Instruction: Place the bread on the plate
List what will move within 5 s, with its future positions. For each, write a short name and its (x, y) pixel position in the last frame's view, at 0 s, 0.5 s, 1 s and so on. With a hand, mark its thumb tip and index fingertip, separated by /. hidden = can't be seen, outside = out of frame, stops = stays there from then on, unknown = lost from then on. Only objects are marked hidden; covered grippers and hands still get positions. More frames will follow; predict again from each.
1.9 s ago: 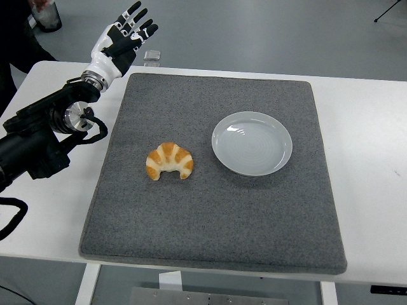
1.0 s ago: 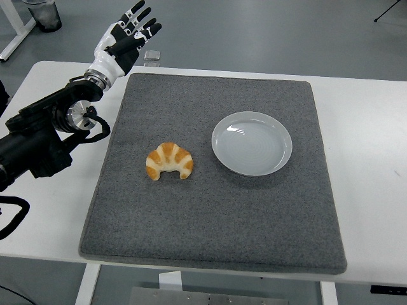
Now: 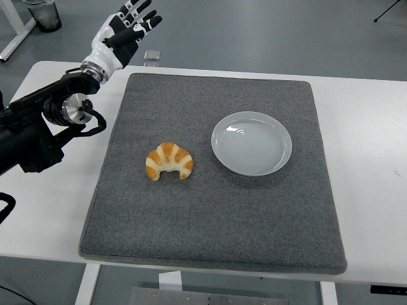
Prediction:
croissant: (169, 160) (169, 160) (169, 160) (169, 160) (169, 160) (169, 160) (169, 160) (167, 166) (166, 140) (158, 130) (150, 78)
black and white robot hand: (161, 18)/(155, 11) (176, 1)/(178, 1) (173, 70)/(188, 38) (157, 130)/(183, 82) (145, 163)/(174, 119) (154, 179)/(182, 134) (165, 184)/(191, 141) (170, 180)/(189, 157) (171, 150)/(187, 132) (164, 139)/(180, 121) (156, 87)/(173, 68)

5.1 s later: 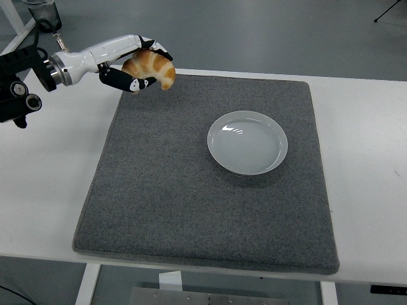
croissant: (149, 70) (188, 48) (241, 58) (258, 96) (252, 116) (247, 123) (242, 131) stops
black and white robot hand: (155, 79)/(172, 60) (194, 59)/(214, 39) (245, 69)/(266, 51) (262, 105)/(281, 90) (256, 124)/(273, 110) (251, 131)/(268, 117) (246, 139)/(262, 125) (246, 142)/(263, 125) (243, 148)/(267, 109) (266, 99)/(283, 45) (257, 32)/(244, 4)

